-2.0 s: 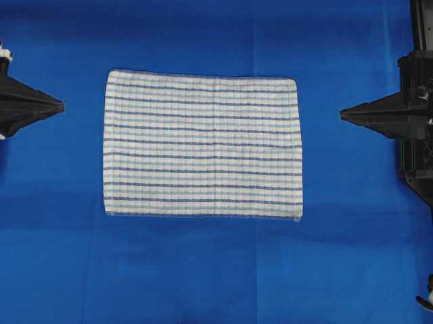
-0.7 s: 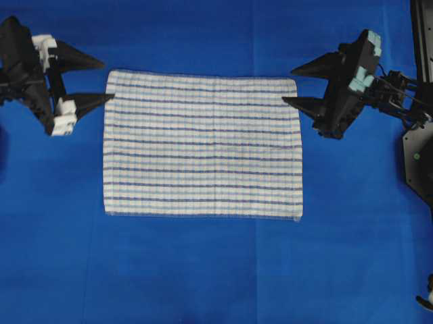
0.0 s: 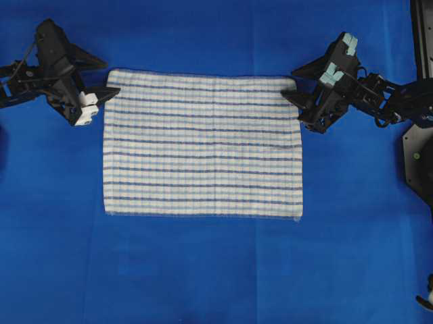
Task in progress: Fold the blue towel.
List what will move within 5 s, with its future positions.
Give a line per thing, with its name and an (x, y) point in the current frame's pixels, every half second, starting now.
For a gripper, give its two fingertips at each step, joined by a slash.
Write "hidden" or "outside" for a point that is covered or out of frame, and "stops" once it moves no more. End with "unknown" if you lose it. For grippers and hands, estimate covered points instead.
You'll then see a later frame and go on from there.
blue striped towel: (202, 145) (202, 145) (202, 146) (202, 157) (202, 175) (202, 182) stops
robot's left gripper: (106, 66)/(120, 93) (113, 79)/(115, 82) (115, 76)/(116, 79) (113, 111)/(114, 115) (109, 167)/(108, 171) (106, 188)/(105, 192) (109, 189)/(108, 198) (113, 155)/(110, 187) (120, 131)/(123, 161) (124, 142)/(126, 156) (125, 148)/(126, 151)
robot's right gripper: (283, 94)/(297, 73) (288, 84)/(290, 81) (288, 81)/(290, 78) (292, 111)/(294, 108) (300, 166)/(300, 162) (295, 195)/(295, 192) (292, 209)/(295, 187) (290, 191)/(296, 156) (287, 162)/(299, 129) (282, 154)/(287, 141) (284, 151)/(285, 149)

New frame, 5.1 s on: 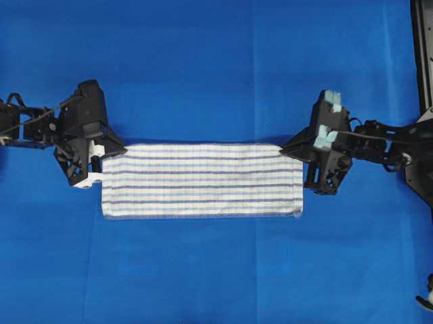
blue striped towel: (202, 181) (203, 176) (216, 158) (233, 137) (250, 124) (250, 127) (232, 132) (226, 129) (216, 125) (210, 126) (209, 130)
robot's left gripper: (125, 148)/(125, 151) (121, 148)/(121, 151) (149, 178)/(149, 181) (213, 199)/(213, 203) (267, 205)/(268, 209) (265, 206)/(265, 209) (226, 209)/(226, 212) (215, 209)/(216, 212) (210, 205)/(211, 238) (169, 183)/(170, 217) (149, 119)/(153, 150)
robot's right gripper: (283, 150)/(284, 148) (291, 155)/(291, 153) (278, 100)/(279, 98) (252, 41)/(253, 39) (245, 20)/(246, 18) (243, 23)/(244, 21) (215, 30)/(216, 28) (208, 34)/(209, 33) (194, 48)/(210, 11) (206, 39)/(222, 1) (243, 47)/(262, 10)

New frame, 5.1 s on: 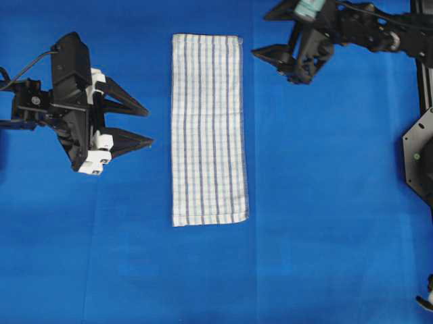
blue striped towel: (209, 130) (209, 130) (209, 130) (209, 130) (209, 130) (209, 130) (209, 129) (210, 130) (210, 146) (209, 162) (209, 172)
robot's left gripper: (146, 112)/(151, 144) (142, 93)/(148, 125) (144, 50)/(155, 81) (164, 22)/(180, 47) (174, 26)/(190, 48) (182, 37)/(188, 46) (187, 42)/(189, 45) (187, 40)/(189, 44) (193, 97)/(194, 102) (193, 180)/(193, 185) (194, 198)/(193, 203)
robot's right gripper: (251, 50)/(270, 14) (264, 98)/(278, 61) (251, 62)/(271, 29) (235, 44)/(259, 15) (232, 48)/(257, 24) (236, 46)/(246, 36) (238, 44)/(240, 41) (240, 41)/(243, 38) (244, 94)/(246, 90) (242, 155)/(244, 151) (241, 176)/(243, 172)

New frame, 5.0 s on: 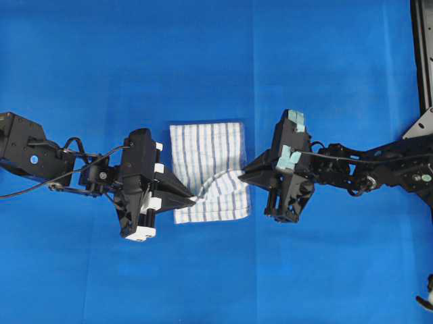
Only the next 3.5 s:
robot's left gripper: (194, 198)/(193, 203) (193, 191)/(192, 211) (182, 176)/(180, 215) (134, 144)/(128, 186) (76, 120)/(68, 165) (59, 120)/(52, 162) (55, 118)/(48, 160) (55, 118)/(49, 159)
robot's right gripper: (241, 176)/(243, 172) (237, 192)/(247, 161) (242, 189)/(250, 150) (302, 170)/(302, 124) (339, 159)/(338, 113) (341, 149)/(345, 108) stops

